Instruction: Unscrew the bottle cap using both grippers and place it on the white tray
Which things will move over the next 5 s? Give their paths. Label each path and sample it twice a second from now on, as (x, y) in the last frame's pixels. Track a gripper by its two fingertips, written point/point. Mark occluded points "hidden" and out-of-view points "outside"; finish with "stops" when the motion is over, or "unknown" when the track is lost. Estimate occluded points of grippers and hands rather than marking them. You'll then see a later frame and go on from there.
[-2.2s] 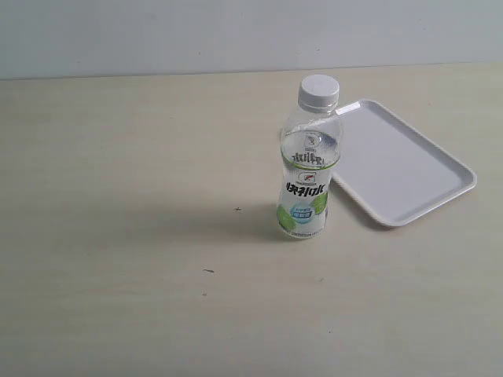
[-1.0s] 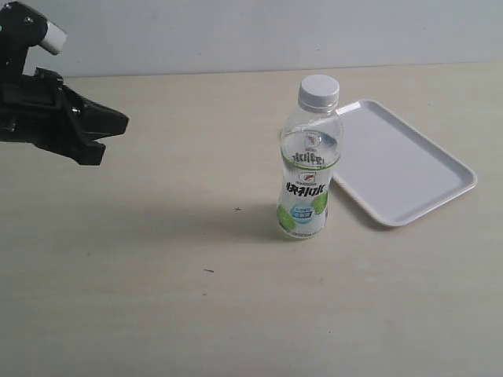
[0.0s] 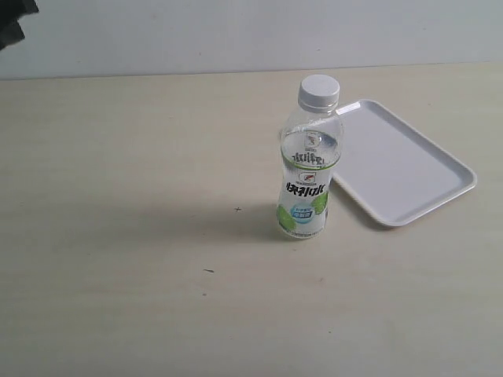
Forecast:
robot's left gripper: (21, 24)/(22, 24) outside outside (176, 116)/(176, 117) (215, 163)/(229, 195) (257, 163)/(272, 203) (276, 162)/(296, 206) (286, 165)/(307, 210) (283, 160)/(306, 206) (283, 158)/(313, 215) (286, 157)/(318, 213)

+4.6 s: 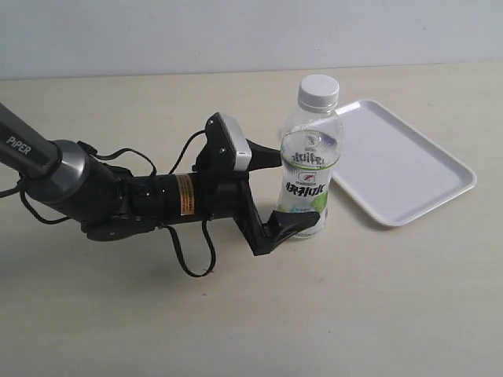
robot's left gripper: (287, 158)/(317, 215) (286, 157)/(318, 213) (294, 160)/(327, 214) (298, 167)/(328, 222) (297, 165)/(328, 219) (296, 167)/(327, 220) (302, 176)/(322, 211) (303, 177)/(323, 213) (303, 177)/(323, 213) stops

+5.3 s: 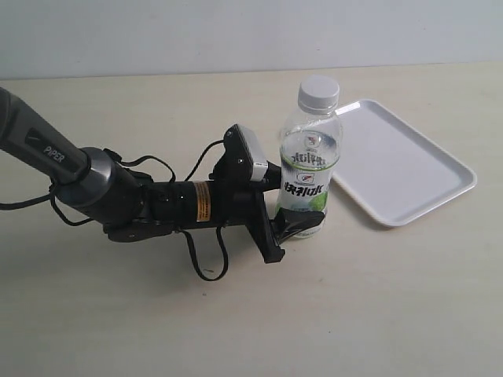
robot's right gripper: outside outside outside (406, 14)/(443, 13) (316, 68)/(356, 53) (293, 78)/(336, 61) (301, 104)/(343, 86) (302, 110)/(340, 92) (308, 110)/(335, 92) (319, 116)/(325, 86) (325, 117)/(321, 84)

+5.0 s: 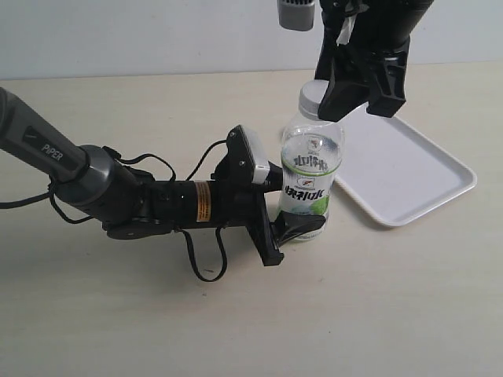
robot's right gripper: (325, 117)/(321, 84) (328, 118)/(326, 76) (323, 94)/(338, 49) (322, 66)/(382, 54) (302, 73)/(364, 71) (290, 94)/(347, 93) (298, 103)/(336, 98) (310, 116)/(326, 91) (320, 122)/(316, 89) (324, 123)/(319, 89) (311, 117)/(309, 74)

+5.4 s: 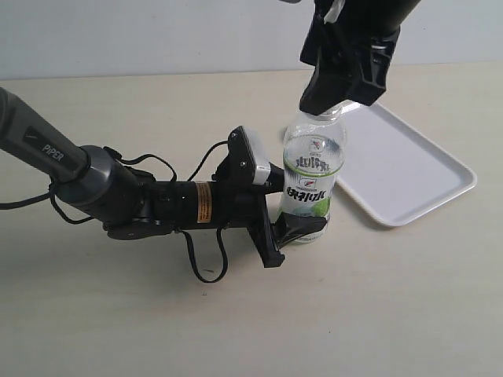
robot's right gripper: (306, 108)/(307, 61) (285, 38)/(332, 22) (287, 57)/(344, 54) (283, 71)/(340, 68) (290, 91)/(345, 85) (291, 89)/(342, 83) (296, 89)/(346, 82) (295, 89)/(345, 82) (290, 100)/(339, 93) (294, 96)/(333, 90) (297, 98)/(329, 87)

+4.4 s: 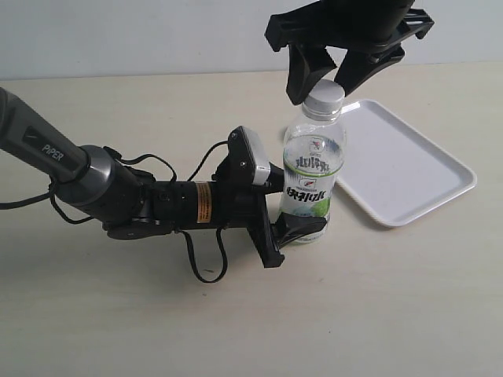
robot's right gripper: (291, 96)/(337, 90) (296, 97)/(330, 88) (304, 107)/(320, 83) (311, 112)/(309, 80) (309, 113)/(308, 81) (297, 115)/(298, 75) (291, 99)/(299, 57) (282, 6)/outside (332, 6)/outside (404, 15)/outside (367, 69)/(428, 58)

